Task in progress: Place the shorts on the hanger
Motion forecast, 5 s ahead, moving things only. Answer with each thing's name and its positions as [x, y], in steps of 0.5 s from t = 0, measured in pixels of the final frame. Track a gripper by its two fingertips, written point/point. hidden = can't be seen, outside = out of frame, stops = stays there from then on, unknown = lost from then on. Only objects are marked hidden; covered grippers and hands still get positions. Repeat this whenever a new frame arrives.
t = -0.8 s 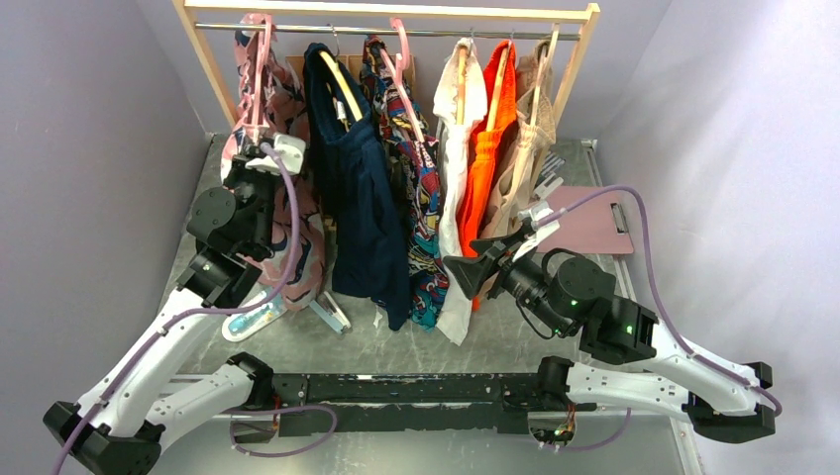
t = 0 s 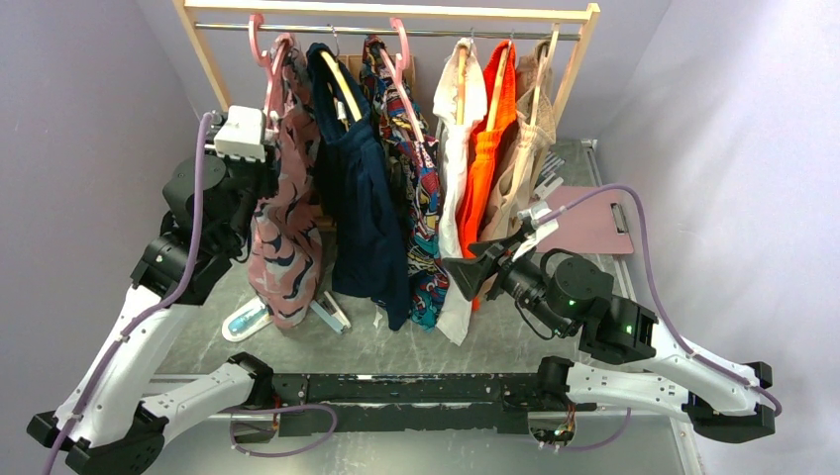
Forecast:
pink patterned shorts: [285, 190] [286, 192] [287, 192] [290, 193] [304, 210] [307, 210] [308, 209] [309, 208] [311, 208] [313, 206] [317, 203]
pink plastic hanger: [270, 79] [270, 80] [269, 89] [267, 100] [260, 99] [266, 97] [277, 95] [292, 93] [306, 90] [309, 99] [308, 110]
robot's left gripper: [245, 146]/[271, 149] [216, 170]/[270, 178] [269, 232]/[301, 239] [281, 208]/[281, 209] [282, 235]/[317, 248] [229, 186]/[279, 201] [258, 155]/[301, 160] [286, 147]/[295, 148] [295, 146]/[297, 146] [245, 169]/[296, 177] [195, 236]/[244, 225]
robot's right gripper: [444, 257]/[467, 244] [456, 254]/[480, 241] [460, 256]/[483, 245] [456, 256]/[479, 245] [451, 256]/[475, 245] [443, 258]/[466, 247] [435, 257]/[459, 245] [443, 256]/[467, 244] [445, 256]/[468, 244] [451, 257]/[475, 246] [510, 206]/[545, 208]

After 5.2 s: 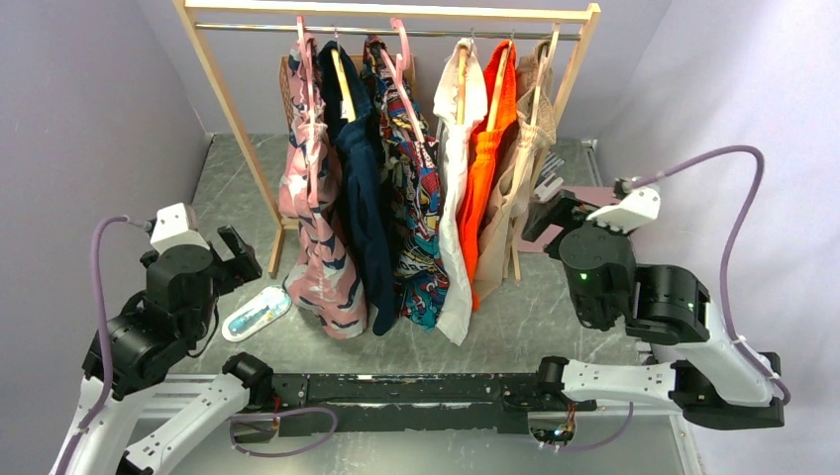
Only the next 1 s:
robot's right gripper: [536, 200]/[579, 215] [530, 212]/[579, 226] [540, 148]/[595, 170]

